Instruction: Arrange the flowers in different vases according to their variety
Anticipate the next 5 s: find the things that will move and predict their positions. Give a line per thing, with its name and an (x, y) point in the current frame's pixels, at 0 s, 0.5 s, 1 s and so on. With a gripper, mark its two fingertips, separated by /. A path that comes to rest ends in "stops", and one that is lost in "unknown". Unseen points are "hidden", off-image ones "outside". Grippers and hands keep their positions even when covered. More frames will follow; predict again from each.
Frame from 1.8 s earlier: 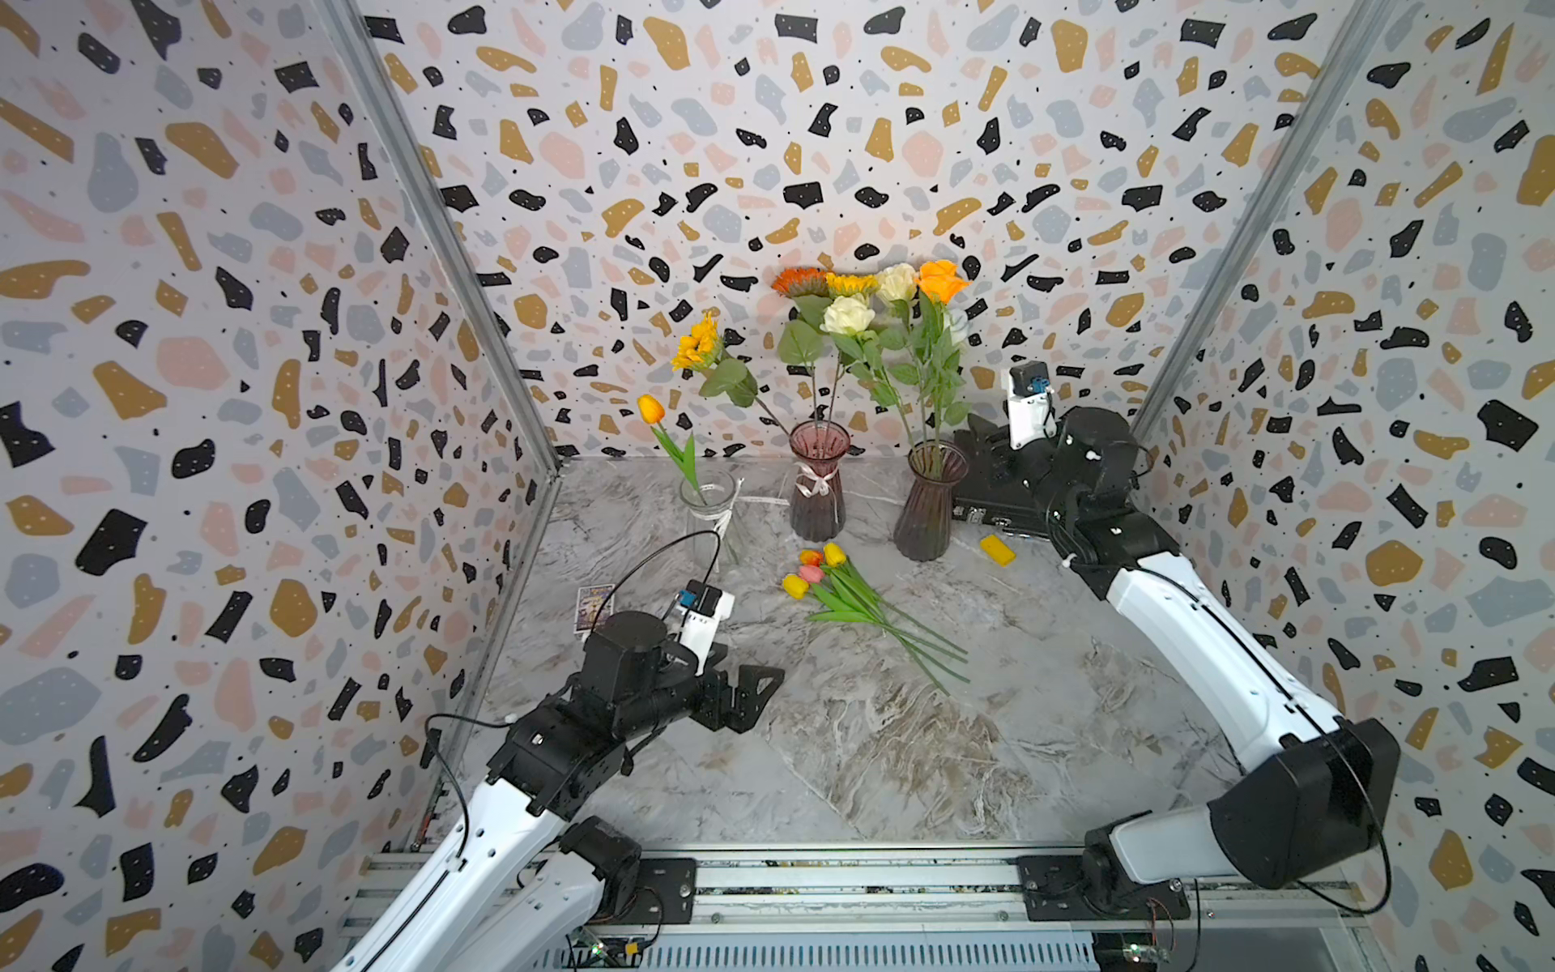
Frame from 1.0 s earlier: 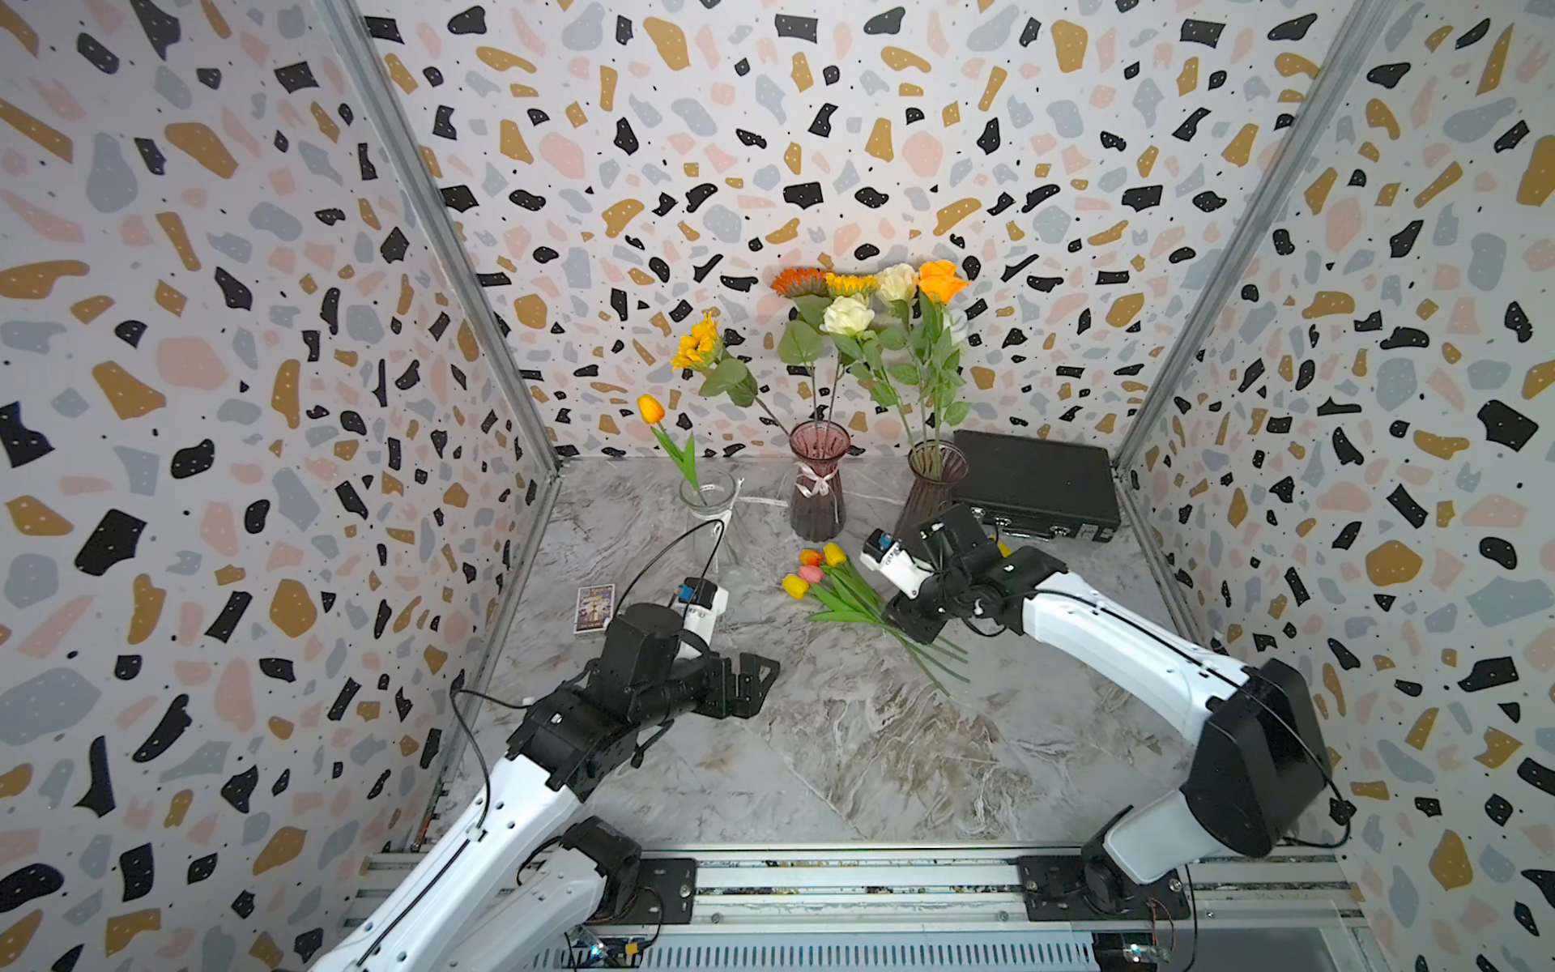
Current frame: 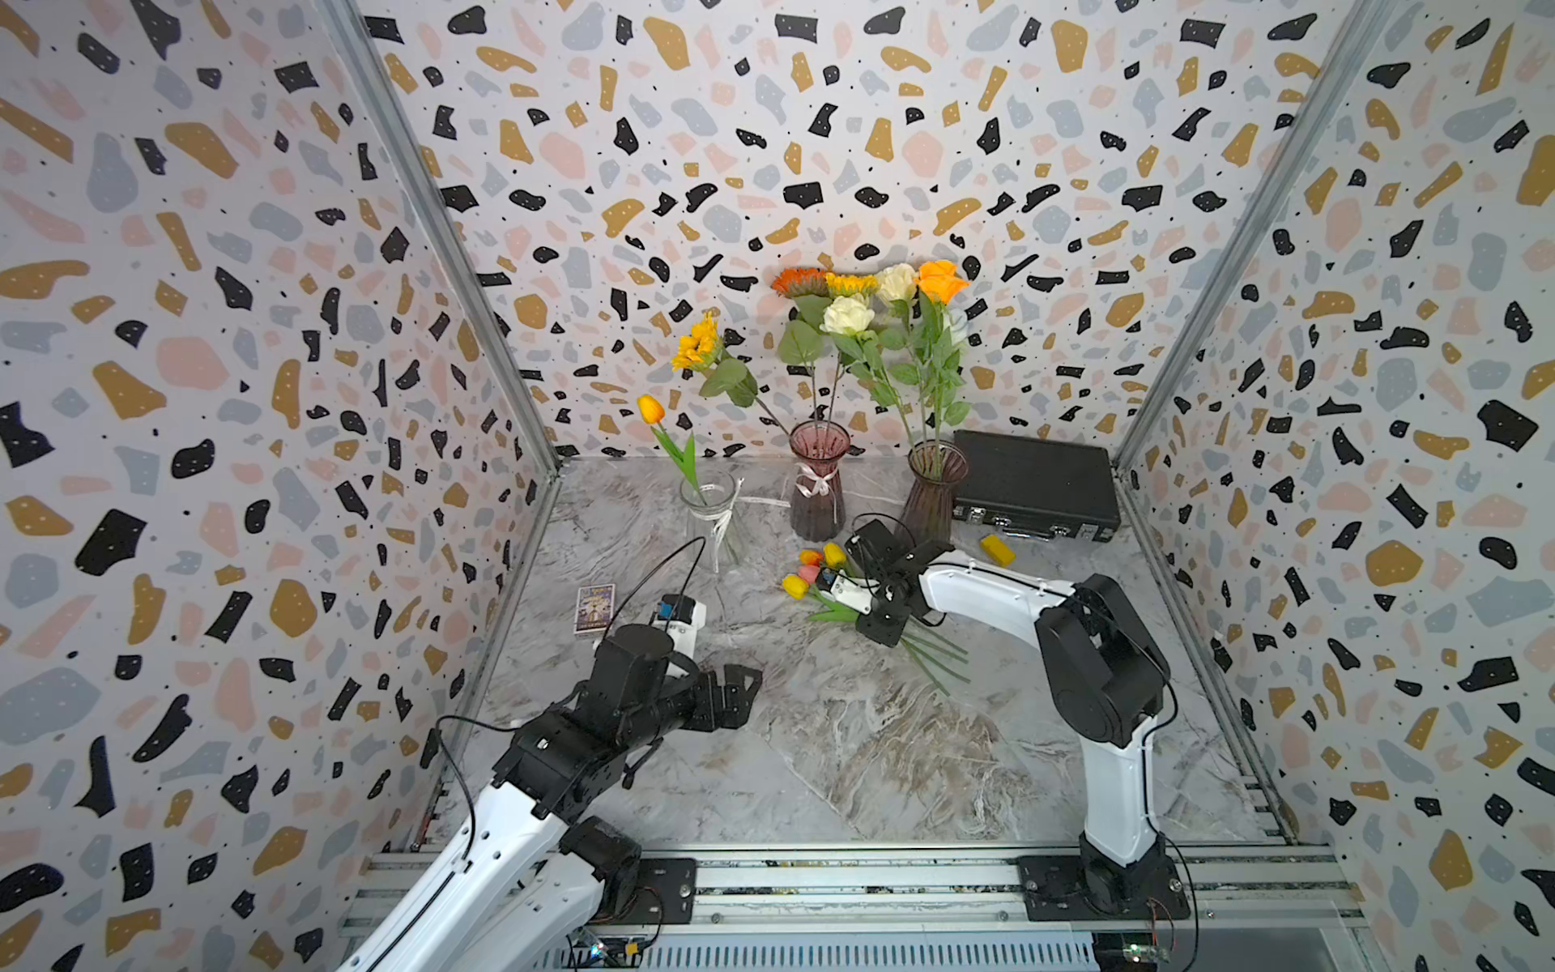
yellow tulip: (858, 615) (858, 615) (855, 603) (851, 589) (815, 519) (759, 444) (708, 390) (703, 409) (698, 441) (692, 467) (688, 493)
robot's left gripper: (702, 675)/(760, 679) (702, 675)/(760, 679) (703, 676)/(761, 679) (702, 677)/(760, 680) (669, 660)/(730, 672) (641, 664)/(706, 687) (641, 665)/(706, 689) (644, 665)/(709, 689) (647, 664)/(711, 688) (648, 663)/(712, 688) (666, 658)/(729, 675)
robot's right gripper: (870, 632)/(877, 616) (871, 629)/(877, 613) (874, 623)/(875, 621) (872, 608)/(873, 606) (849, 567)/(850, 565) (743, 411)/(744, 410) (700, 416)/(700, 415) (699, 409)/(700, 407) (699, 445)/(700, 444) (692, 472)/(702, 457) (703, 486)/(715, 464)

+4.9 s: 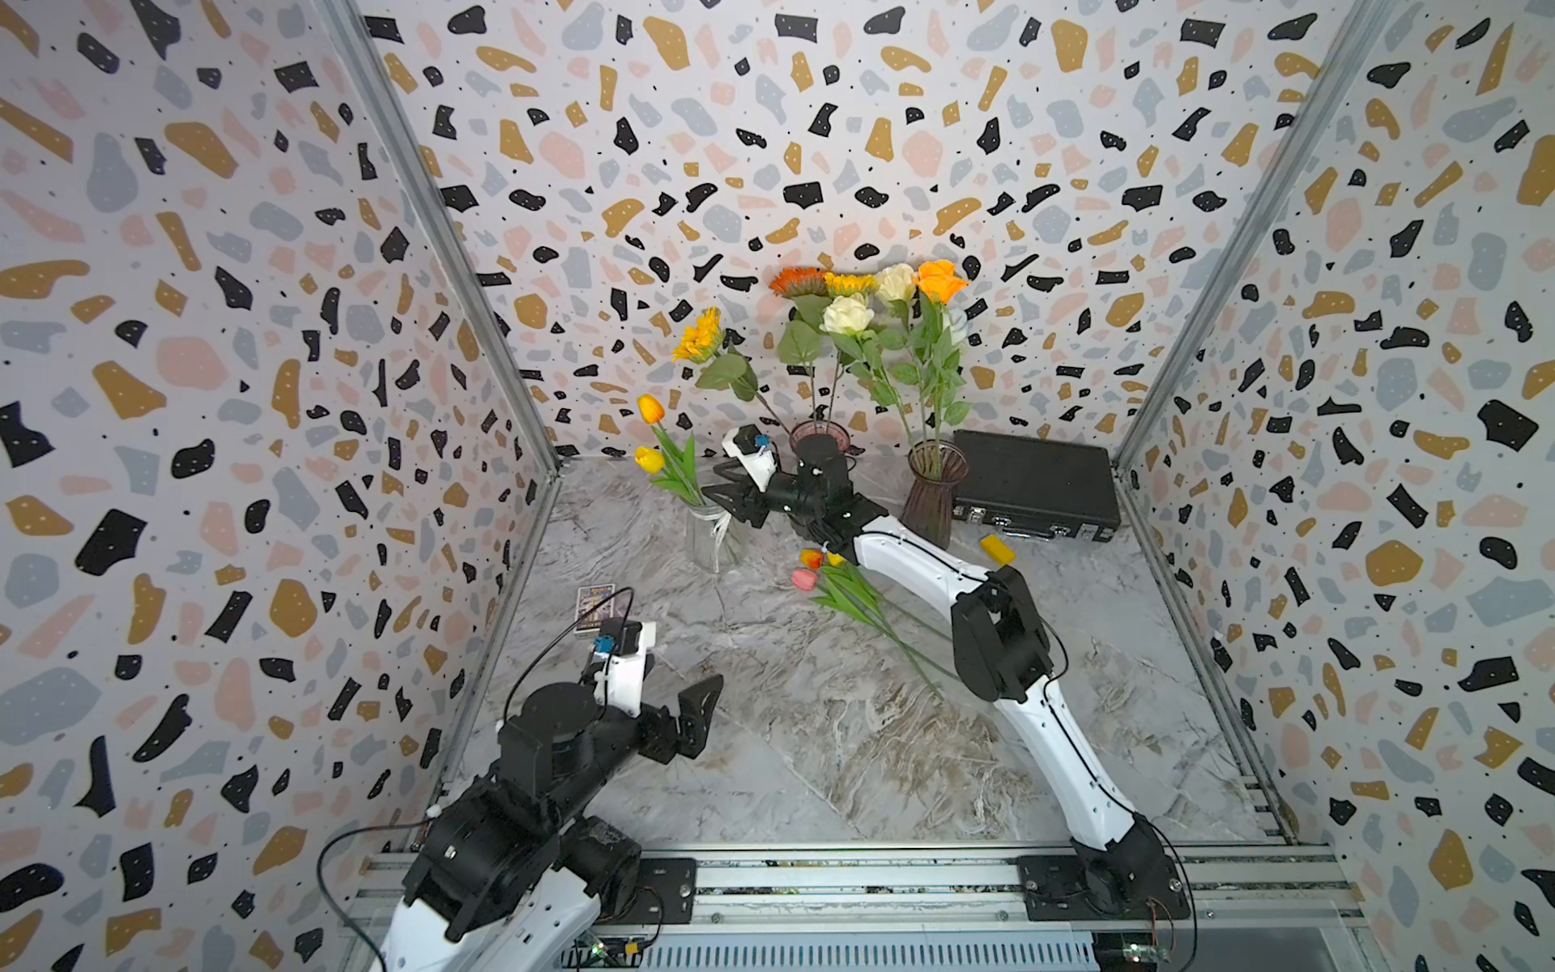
yellow tulip: (877, 605) (877, 605) (877, 605) (877, 605) (877, 605) (877, 605) (877, 605) (877, 605) (878, 608) (873, 610) (851, 576)
robot's left gripper: (657, 660)/(720, 681) (696, 622)/(752, 635) (814, 652)/(868, 661) (883, 630)/(925, 628) (873, 625)/(914, 623) (866, 612)/(905, 606) (869, 614)/(907, 607) (874, 611)/(904, 605) (885, 610)/(894, 608) (890, 611)/(891, 610) (868, 585)/(868, 585)
robot's right gripper: (699, 489)/(711, 469) (755, 448)/(773, 419) (928, 533)/(952, 512) (968, 628)/(978, 620) (972, 647)/(978, 642) (972, 649)/(976, 645) (967, 650)/(971, 647) (968, 648)/(969, 647) (969, 647)/(970, 647) (971, 647)/(972, 646) (960, 651)/(960, 651)

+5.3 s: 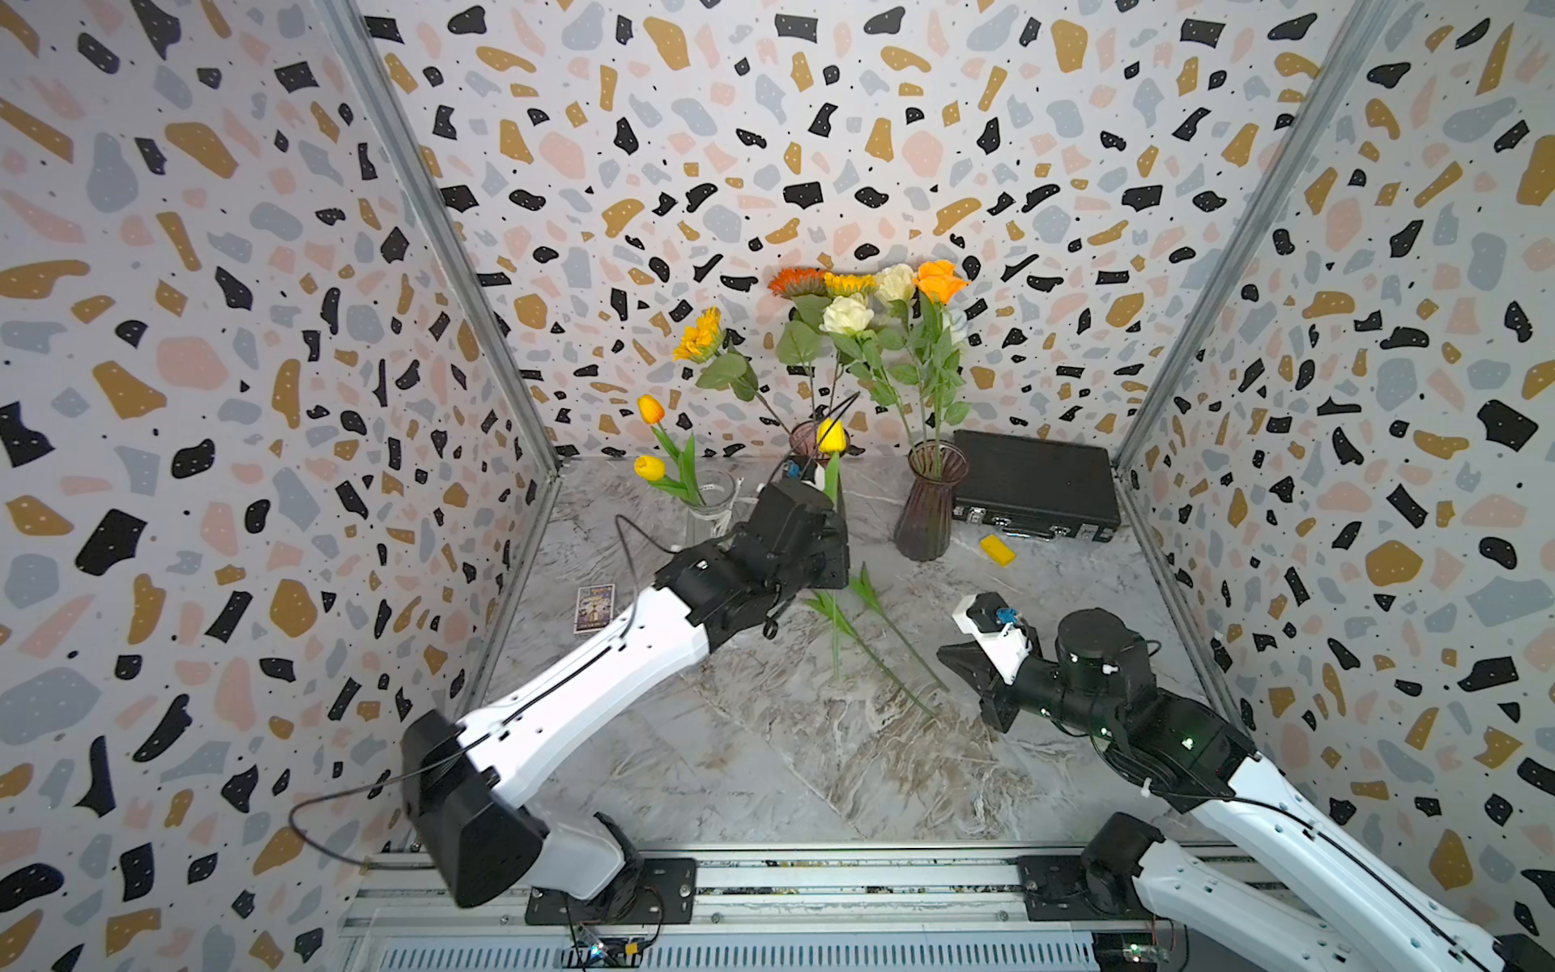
yellow tulip: (833, 525) (748, 425) (726, 401) (710, 407) (704, 428) (704, 455) stops
robot's left gripper: (833, 543)/(834, 543) (746, 455)/(747, 455) (722, 405)/(722, 405) (700, 384)/(701, 384) (703, 427)/(704, 427) (694, 441)/(713, 441) (702, 432)/(753, 437) (698, 443)/(771, 456) (793, 613)/(851, 616) (810, 648)/(864, 633) (823, 638)/(876, 622)
robot's right gripper: (940, 653)/(941, 653) (910, 648)/(910, 647) (903, 645)/(903, 644) (903, 643)/(904, 642) (904, 642)/(904, 641) (905, 641)/(905, 640) (905, 641)/(906, 641) (918, 642)/(919, 642) stops

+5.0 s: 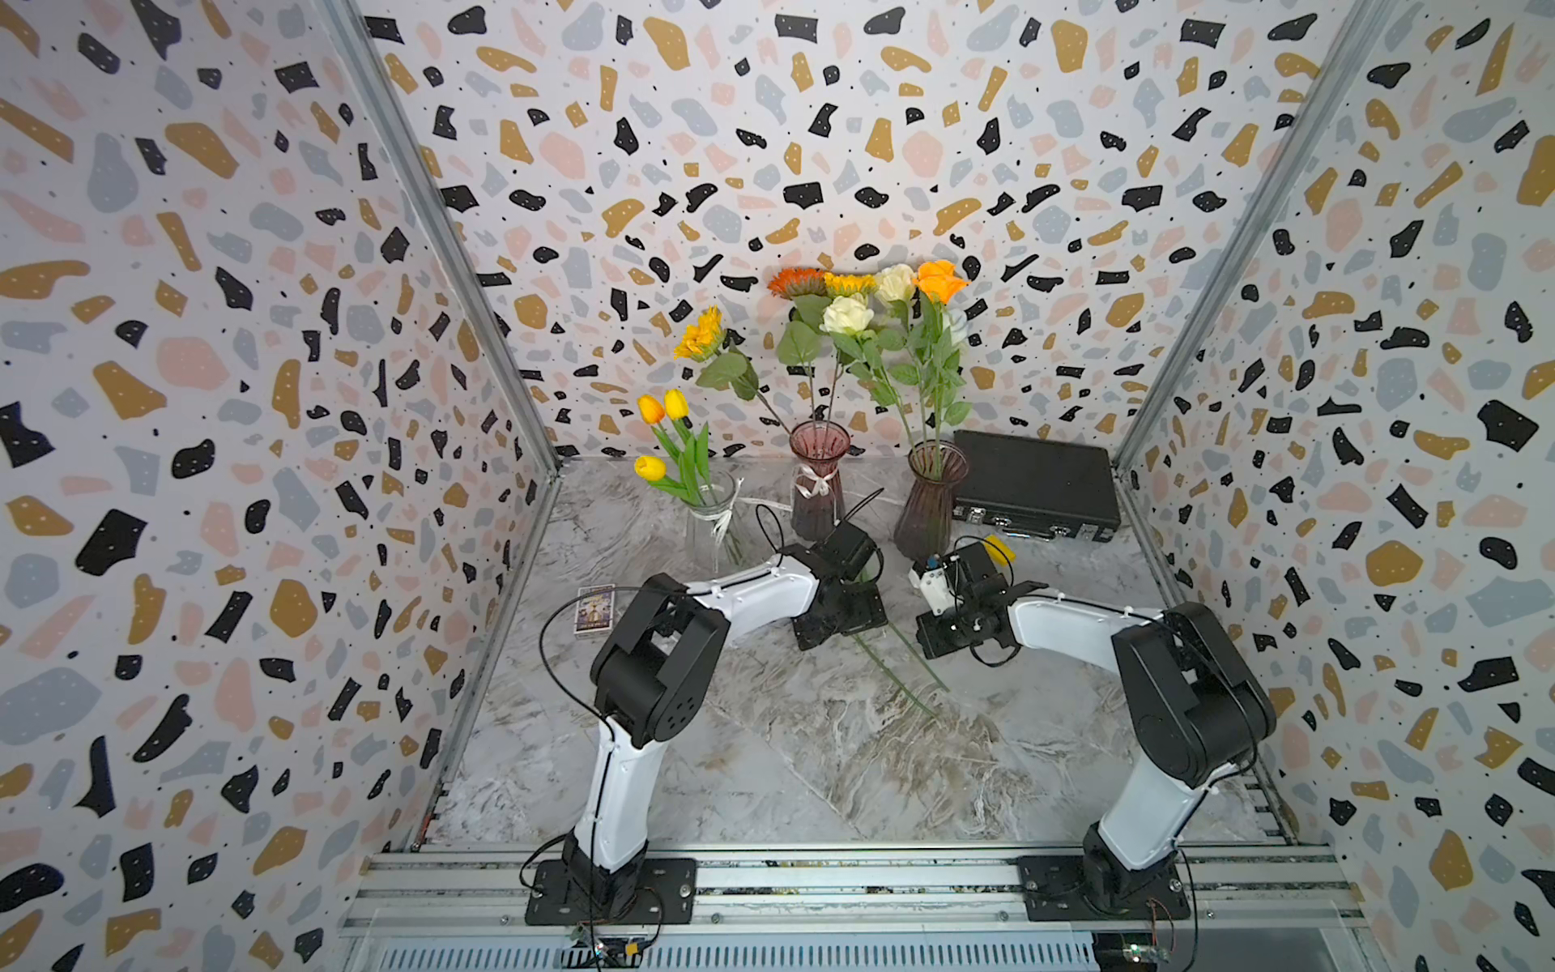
pink tulip: (848, 629) (848, 629) (843, 634) (838, 634) (818, 611) (797, 588) (746, 485) (713, 421) (701, 378) (705, 403) (707, 443)
orange tulip: (872, 603) (872, 603) (875, 603) (880, 603) (880, 603) (880, 603) (875, 603) (855, 612) (841, 617) stops
robot's left gripper: (823, 639)/(876, 622) (827, 641)/(866, 633) (830, 642)/(854, 640) (837, 642)/(838, 642) (801, 679)/(801, 679) (795, 597)/(796, 597) (741, 506)/(742, 506) (714, 438)/(715, 438) (702, 365)/(703, 365) (699, 403)/(700, 403) (695, 437)/(716, 437)
robot's right gripper: (919, 638)/(919, 638) (923, 649)/(923, 649) (920, 647)/(920, 647) (921, 651)/(921, 651) (921, 651)/(921, 651) (919, 641)/(919, 641) (910, 634)/(911, 634) (868, 666)/(868, 666) (844, 682)/(845, 682) stops

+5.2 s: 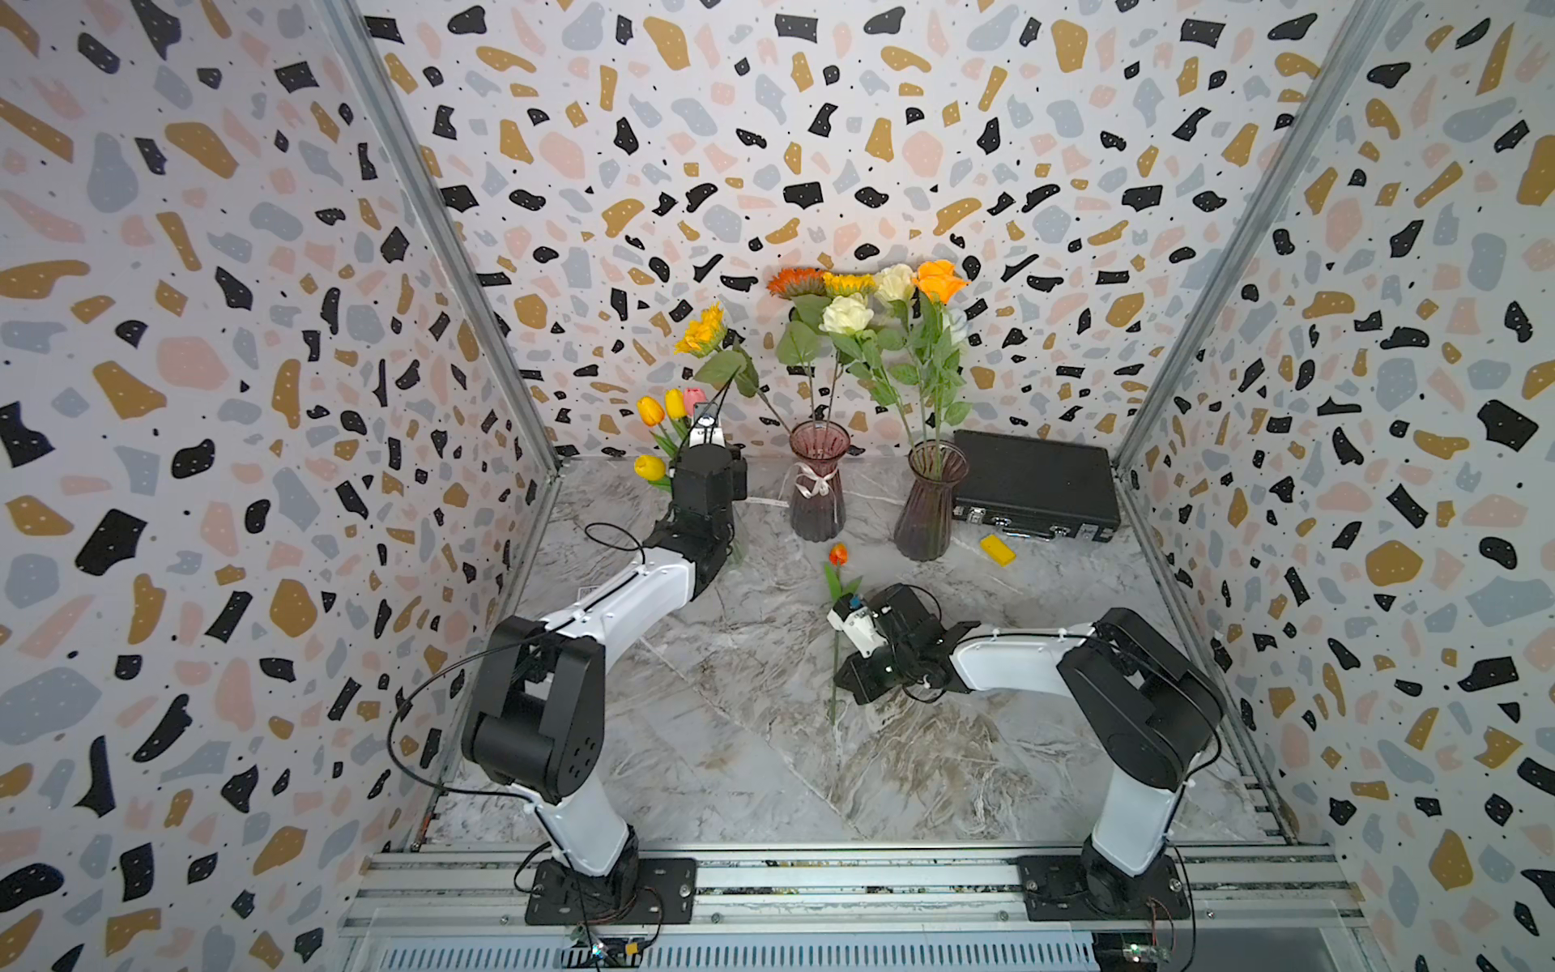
orange tulip: (838, 617) (838, 617) (838, 617) (838, 617) (838, 617) (838, 617) (837, 617) (836, 616) (829, 544) (746, 422) (717, 377)
robot's left gripper: (692, 442)/(722, 442) (707, 425)/(759, 432) (754, 494)/(805, 512) (818, 612)/(860, 632) (830, 622)/(870, 638) (822, 619)/(856, 627) (839, 619)/(842, 620) (836, 625)/(837, 625) (843, 574)/(843, 574) (741, 425)/(741, 425) (721, 379)/(722, 379)
robot's right gripper: (837, 683)/(838, 682) (841, 687)/(841, 687) (896, 665)/(896, 665) (962, 649)/(977, 645) (961, 650)/(977, 645) (947, 648)/(958, 642) stops

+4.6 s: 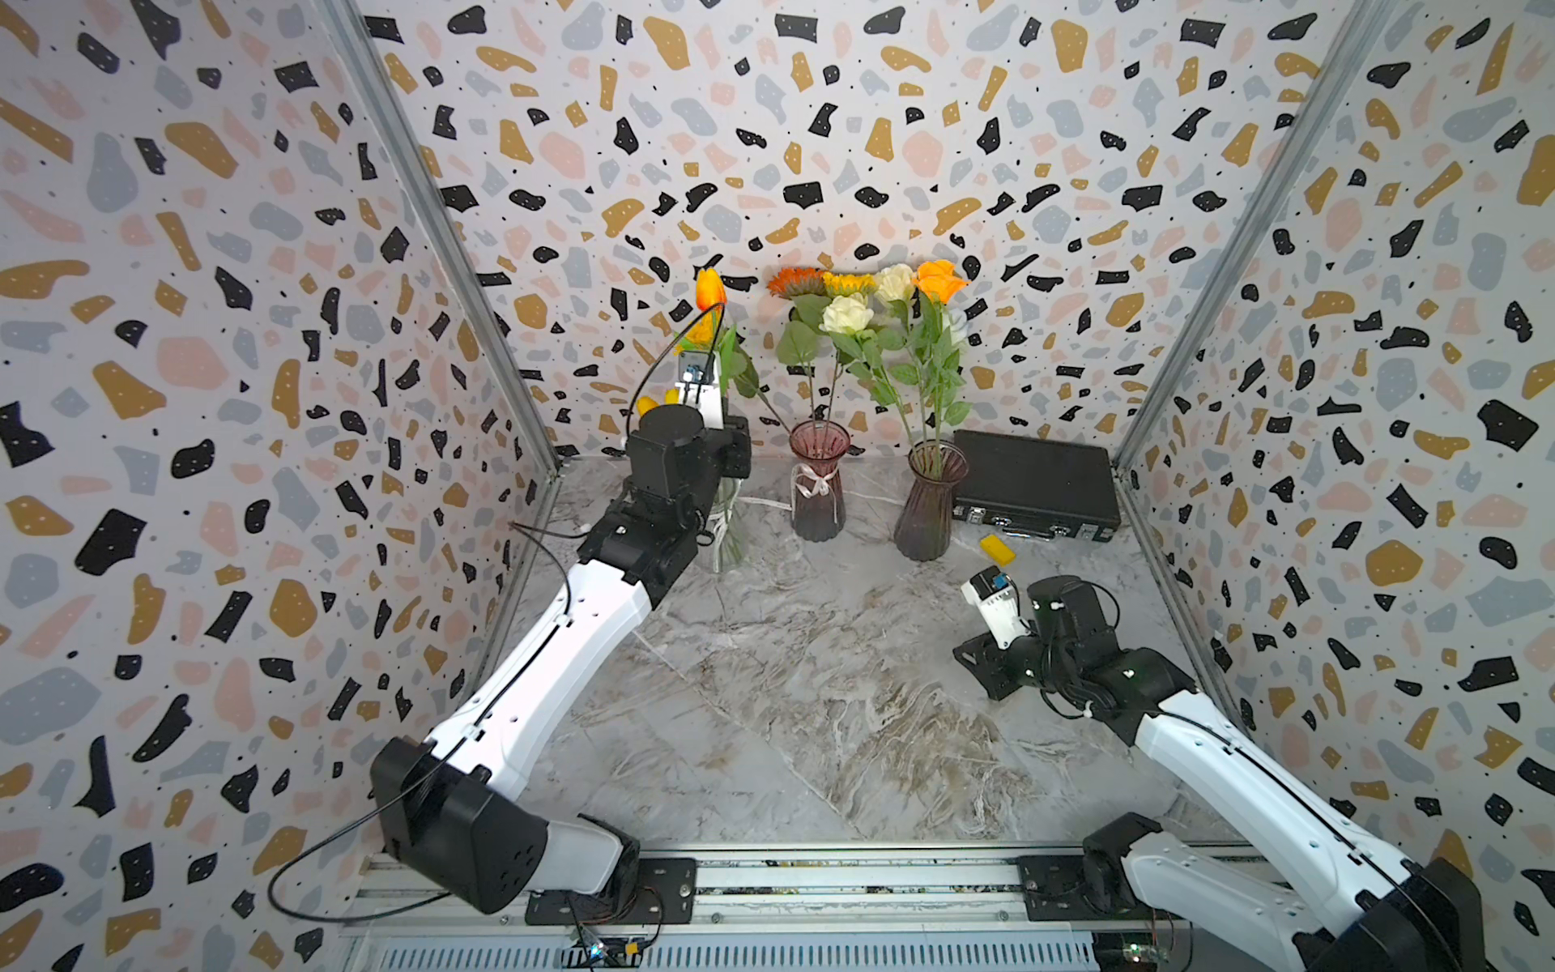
orange tulip: (717, 389) (717, 377) (717, 425) (716, 451) stops
robot's left gripper: (723, 403)/(724, 403) (720, 376)/(720, 377) (724, 425)/(725, 425) (717, 472)/(717, 472) (713, 484)/(720, 484) (690, 466)/(737, 470) (604, 495)/(686, 499) (579, 640)/(648, 620) (587, 627)/(655, 615) (607, 599)/(669, 594) (610, 604)/(671, 599)
robot's right gripper: (955, 653)/(965, 648) (952, 660)/(961, 655) (947, 660)/(955, 655) (937, 645)/(943, 638) (932, 648)/(938, 639) (932, 647)/(938, 639) (933, 643)/(980, 614) (1017, 599)/(1083, 587) (1033, 628)/(1096, 627) (1035, 598)/(1096, 601) (1031, 601)/(1092, 603)

